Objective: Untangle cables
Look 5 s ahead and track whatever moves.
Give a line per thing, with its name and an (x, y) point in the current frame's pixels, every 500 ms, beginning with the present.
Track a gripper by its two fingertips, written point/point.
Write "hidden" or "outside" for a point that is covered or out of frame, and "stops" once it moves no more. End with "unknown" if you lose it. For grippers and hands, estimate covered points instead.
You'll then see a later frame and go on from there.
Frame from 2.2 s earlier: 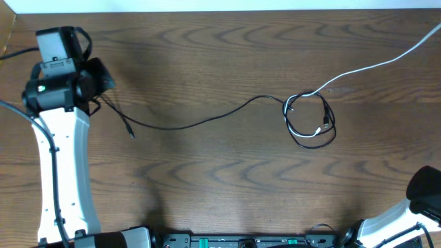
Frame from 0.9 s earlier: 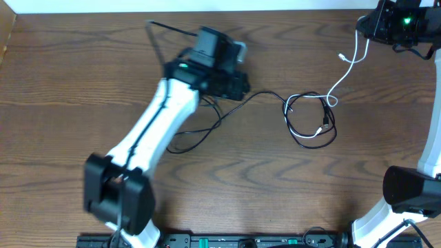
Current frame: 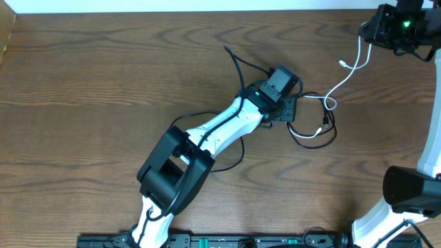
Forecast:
white cable: (332, 85) (332, 86) (333, 87) (326, 98) (310, 82) (303, 118) (297, 118) (297, 118) (297, 118) (314, 121) hidden
black USB cable: (311, 121) (311, 121) (311, 121) (291, 128) (207, 88) (202, 92) (191, 90) (192, 101) stops
robot's left gripper: (279, 106)/(294, 108) (280, 106)/(295, 109) (280, 108)/(292, 110) (272, 112)/(273, 112) (219, 73)/(220, 74) (183, 60)/(184, 60) (174, 60)/(176, 60) (177, 82)/(178, 82) (174, 82)/(175, 82) (174, 77)/(175, 77) (174, 77)/(175, 77)
robot's right gripper: (360, 31)/(360, 31) (360, 34)/(360, 34) (363, 36)/(363, 36) (371, 38)/(371, 38) (397, 61)/(397, 61) (402, 104)/(405, 107) (380, 91)/(395, 102) (279, 69)/(296, 73) (263, 95)/(264, 95) (293, 85)/(293, 85) outside

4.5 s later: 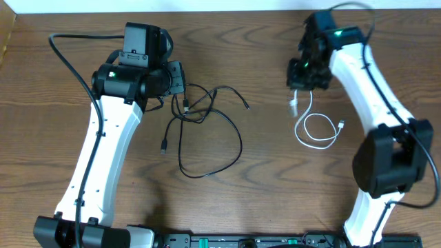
white cable: (314, 121) hidden hidden (427, 66) (428, 72) stops
black USB cable: (192, 100) (192, 100) (192, 100) (192, 100) (192, 92) (168, 95) (145, 98) (121, 101) (127, 112) (134, 110) (246, 69)
robot's left gripper: (174, 77)/(175, 77) (174, 77)/(175, 77) (174, 76)/(175, 76) (174, 77)/(176, 76) (188, 58)/(189, 58) (167, 24)/(169, 25) (99, 24)/(102, 24) (43, 37)/(45, 37) (67, 54)/(69, 54) (81, 62)/(83, 62) (122, 76)/(137, 72)
robot's right gripper: (293, 85)/(293, 85) outside outside (428, 2)/outside outside/(408, 14) (293, 34)/(320, 36) (252, 73)/(275, 70) (221, 104)/(240, 92) (178, 141)/(175, 118) (152, 140)/(152, 140) (258, 14)/(258, 14)

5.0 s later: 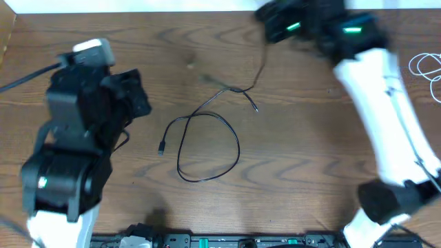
black USB cable: (246, 69) (379, 80) (430, 78) hidden hidden (431, 107) stops
robot's left gripper: (122, 76)/(137, 72) (151, 77)/(166, 74) (151, 78)/(167, 75) (152, 78)/(167, 75) (150, 78)/(165, 75) (109, 88)/(124, 82) (89, 96)/(103, 89) stops
robot's right gripper: (258, 14)/(258, 14) outside outside outside (411, 36)/(435, 60) (252, 67)/(279, 61) (207, 120)/(215, 94) (202, 130)/(201, 103) (198, 124)/(199, 105) (208, 120)/(209, 117) (217, 118)/(217, 118)

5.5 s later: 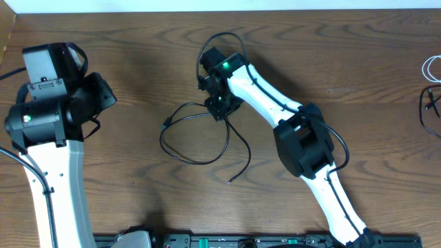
long black cable: (206, 134) (199, 144) (214, 122) (334, 43) (422, 37) (408, 50) (411, 54) stops
robot's left gripper: (89, 97)/(103, 89) (88, 97)/(104, 88) (88, 97)/(105, 88) (87, 96)/(104, 87) (86, 92)/(103, 83) (89, 94)/(106, 85) (91, 102)/(114, 89) (85, 106)/(120, 86) stops
robot's right gripper: (216, 119)/(222, 115) (213, 123)/(213, 123) (234, 96)/(234, 96) outside outside outside (409, 10)/(433, 30) outside outside outside (376, 13)/(435, 10)

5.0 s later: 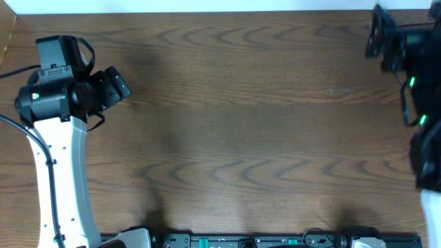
robot's left gripper: (85, 106)/(120, 86) (85, 106)/(120, 86) (85, 106)/(120, 86) (85, 106)/(120, 86) (85, 106)/(120, 86) (85, 106)/(120, 86) (84, 107)/(119, 87) (86, 105)/(123, 89) (116, 122)/(153, 119) (121, 140)/(155, 136) (117, 144)/(151, 137)
robot's right gripper: (376, 13)/(435, 10) (360, 98)/(407, 100) (340, 130)/(380, 129) (329, 140)/(366, 139) stops

